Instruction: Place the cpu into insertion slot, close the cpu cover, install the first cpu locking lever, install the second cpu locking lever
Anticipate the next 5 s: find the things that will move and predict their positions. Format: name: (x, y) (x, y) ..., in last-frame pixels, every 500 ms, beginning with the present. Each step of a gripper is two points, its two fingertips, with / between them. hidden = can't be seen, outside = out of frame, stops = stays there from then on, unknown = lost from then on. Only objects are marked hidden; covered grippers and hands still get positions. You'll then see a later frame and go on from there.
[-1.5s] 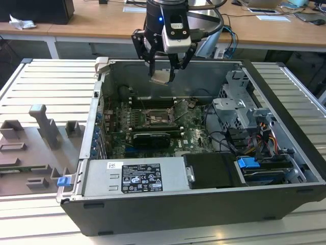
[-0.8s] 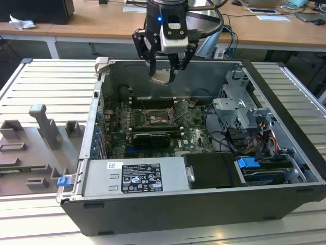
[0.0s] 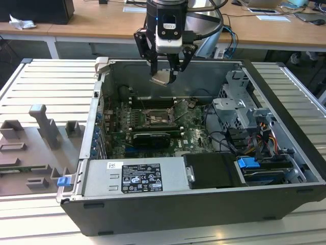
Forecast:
square silver CPU: (161, 78) (161, 78) (162, 79) (162, 79) (162, 79) (162, 80) (162, 81) (161, 83) (161, 84) stops
gripper: (171, 83)/(156, 77) (171, 84)/(156, 77) (171, 84)/(157, 77) (171, 85)/(158, 78) (171, 86)/(158, 78) (171, 87)/(159, 78) (170, 89)/(159, 80) (170, 91)/(159, 81) (169, 92)/(159, 82) stops

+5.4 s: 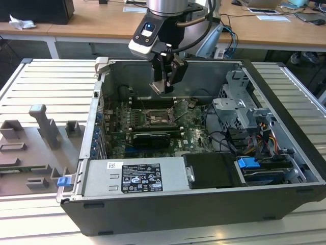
square silver CPU: (160, 86) (160, 87) (160, 88) (160, 88) (159, 89) (159, 89) (159, 90) (159, 91) (159, 92) stops
gripper: (168, 94)/(159, 84) (167, 95)/(159, 85) (167, 95)/(158, 85) (167, 96)/(158, 86) (167, 96)/(158, 86) (166, 97)/(158, 87) (166, 97)/(158, 87) (166, 99)/(158, 89) stops

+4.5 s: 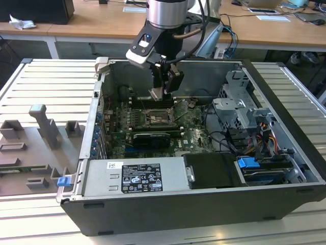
square silver CPU: (159, 93) (159, 94) (159, 94) (158, 95) (158, 95) (158, 96) (158, 97) (158, 98) stops

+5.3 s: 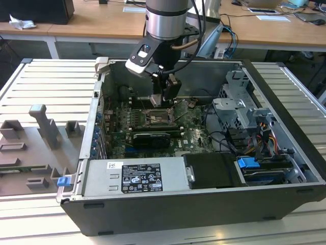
square silver CPU: (158, 100) (158, 101) (158, 101) (158, 101) (158, 102) (157, 102) (157, 103) (157, 103) (157, 105) (156, 106) (157, 108)
gripper: (164, 108)/(158, 97) (164, 108)/(158, 97) (164, 108)/(158, 98) (164, 109)/(158, 98) (164, 109)/(158, 99) (164, 110)/(158, 99) (164, 110)/(158, 100) (164, 112)/(157, 101) (163, 113)/(157, 102) (163, 114)/(158, 103) (162, 116)/(158, 105)

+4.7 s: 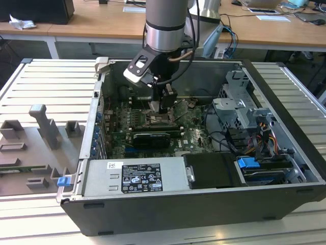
square silver CPU: (156, 107) (157, 108) (157, 110) (157, 112) (158, 112) stops
gripper: (163, 115)/(158, 104) (162, 117)/(157, 106) (162, 118)/(158, 107) (161, 120)/(158, 109) stops

